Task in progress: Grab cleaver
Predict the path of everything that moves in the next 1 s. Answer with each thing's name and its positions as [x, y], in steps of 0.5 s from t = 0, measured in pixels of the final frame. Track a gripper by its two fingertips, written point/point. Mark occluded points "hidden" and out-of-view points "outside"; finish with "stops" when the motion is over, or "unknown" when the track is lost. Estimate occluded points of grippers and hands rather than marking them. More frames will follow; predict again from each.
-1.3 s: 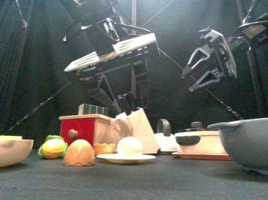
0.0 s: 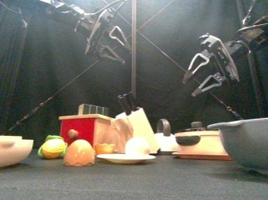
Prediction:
robot's left gripper: [122, 61]/[131, 50] [114, 85]/[124, 80] [113, 96]/[123, 93]
robot's right gripper: [184, 78]/[194, 92] [182, 81]/[193, 94] [180, 88]/[191, 99]

